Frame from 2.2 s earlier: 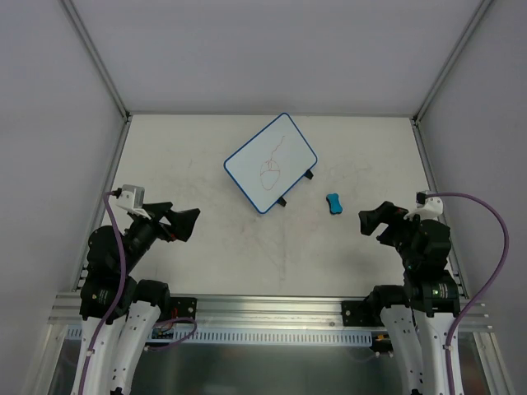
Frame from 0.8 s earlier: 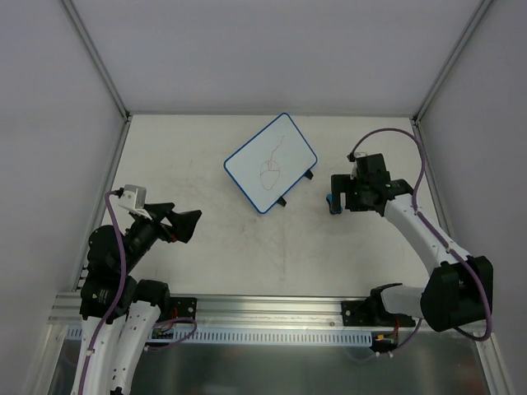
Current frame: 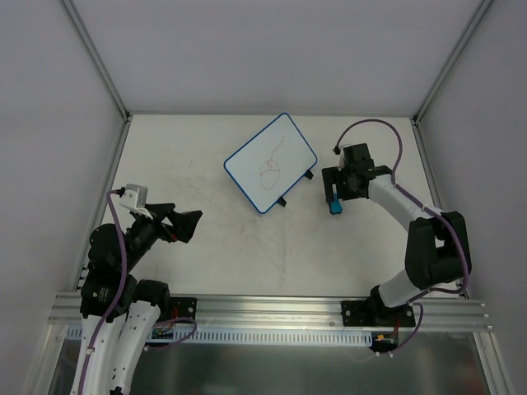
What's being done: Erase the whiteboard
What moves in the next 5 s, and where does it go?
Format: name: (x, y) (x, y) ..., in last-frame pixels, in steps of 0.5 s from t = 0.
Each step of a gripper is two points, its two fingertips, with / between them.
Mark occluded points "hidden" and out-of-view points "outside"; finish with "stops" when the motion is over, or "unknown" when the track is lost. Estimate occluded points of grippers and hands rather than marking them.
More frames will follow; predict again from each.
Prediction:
blue bone-shaped eraser: (334, 203) (334, 203) (334, 203) (334, 203) (336, 203) (335, 196) (326, 173) (309, 137) (296, 128) (289, 132) (284, 135)
left gripper: (202, 212)/(175, 205) (203, 213)/(175, 206) (203, 213)/(175, 206) (203, 213)/(175, 206) (203, 213)/(175, 206) (205, 207)/(177, 196) (214, 188)/(182, 171) (225, 172)/(195, 153) (232, 170)/(201, 152) (234, 167)/(202, 152) (236, 165)/(204, 152)
right gripper: (329, 202)/(343, 199) (325, 205)/(342, 202) (327, 202)/(342, 201) (329, 203)/(341, 201) (331, 203)/(341, 202) (330, 196)/(340, 195) (323, 173)/(332, 173) (306, 137)/(315, 138) (294, 128)/(303, 129) (287, 132)/(296, 134) (281, 134)/(290, 136)

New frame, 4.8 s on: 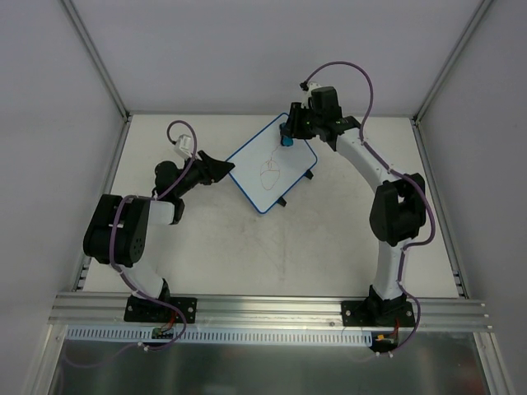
blue bone-shaped eraser: (286, 135) (282, 135) (281, 132) (280, 135) (278, 137) (281, 140) (285, 143) (293, 145) (281, 143) (261, 145) (273, 148)
left gripper: (235, 165)/(202, 151) (238, 165)/(207, 152) (238, 165)/(214, 156) (240, 164)/(234, 162) stops
right gripper: (283, 134)/(292, 136) (279, 134)/(288, 136) (278, 131)/(287, 132) (278, 134)/(287, 136) (276, 136)/(285, 138) (279, 139)/(287, 141) (284, 141)/(292, 145) (291, 143)/(298, 147) (279, 142)/(288, 145) (258, 144)/(267, 146) (270, 146)/(279, 150)

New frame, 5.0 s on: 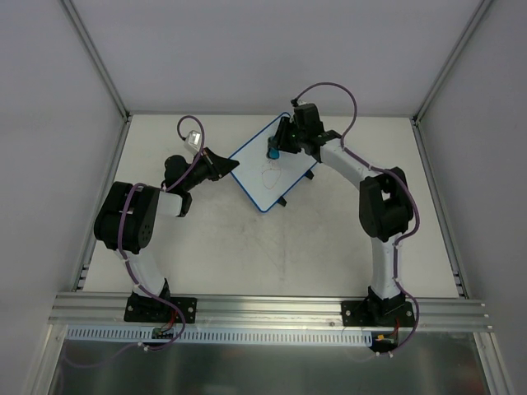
blue bone-shaped eraser: (273, 148) (296, 157) (296, 158) (270, 152) (253, 153) (254, 154) (282, 159) (298, 166) (299, 169) (276, 159) (254, 164)
right gripper: (271, 146)/(280, 150) (294, 155)/(301, 159) (294, 155)/(301, 159) (267, 151)/(277, 154) (250, 153)/(260, 155) (252, 154)/(261, 156) (279, 157)/(288, 160) (296, 164)/(304, 169) (297, 166)/(305, 171) (273, 158)/(283, 161) (252, 164)/(261, 166)

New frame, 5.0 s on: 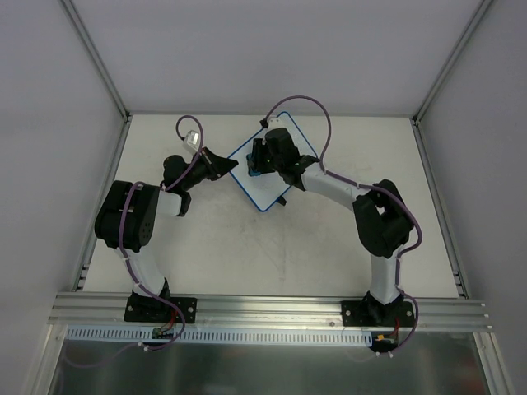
blue bone-shaped eraser: (253, 165) (250, 166) (267, 168) (286, 173) (288, 177) (274, 178) (257, 178) (251, 179) (258, 180) (270, 182) (283, 181)
right gripper: (250, 165)/(259, 166) (247, 166)/(257, 168) (264, 166)/(273, 170) (284, 170)/(293, 174) (286, 175)/(295, 178) (272, 176)/(281, 179) (255, 178)/(264, 180) (248, 179)/(257, 180) (256, 179)/(265, 182) (268, 180)/(276, 184) (281, 179)/(289, 184)

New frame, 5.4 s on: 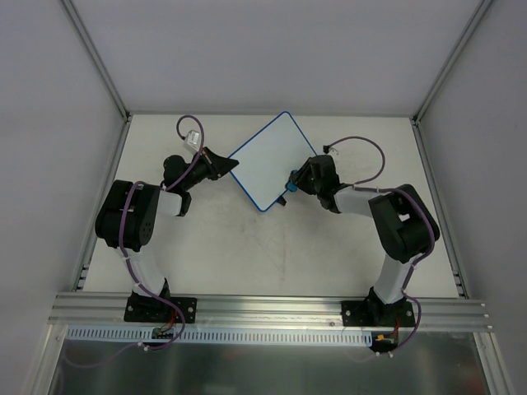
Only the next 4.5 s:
blue bone-shaped eraser: (293, 181) (307, 173) (324, 191) (333, 207) (334, 211) stops
left gripper: (239, 163)/(236, 160) (239, 163)/(237, 160) (240, 163)/(237, 160) (240, 163)/(237, 160) (240, 163)/(237, 160) (239, 164)/(229, 160) (234, 167)/(211, 156) (229, 170)/(195, 155) (217, 186)/(182, 175) (213, 208)/(180, 200)
right gripper: (291, 179)/(299, 184) (305, 171)/(314, 175) (320, 189)/(330, 191) (328, 204)/(339, 205) (327, 209)/(342, 210) (326, 208)/(345, 209) (329, 202)/(345, 203) (331, 198)/(346, 200) (343, 218)/(360, 220) (346, 236)/(363, 239)

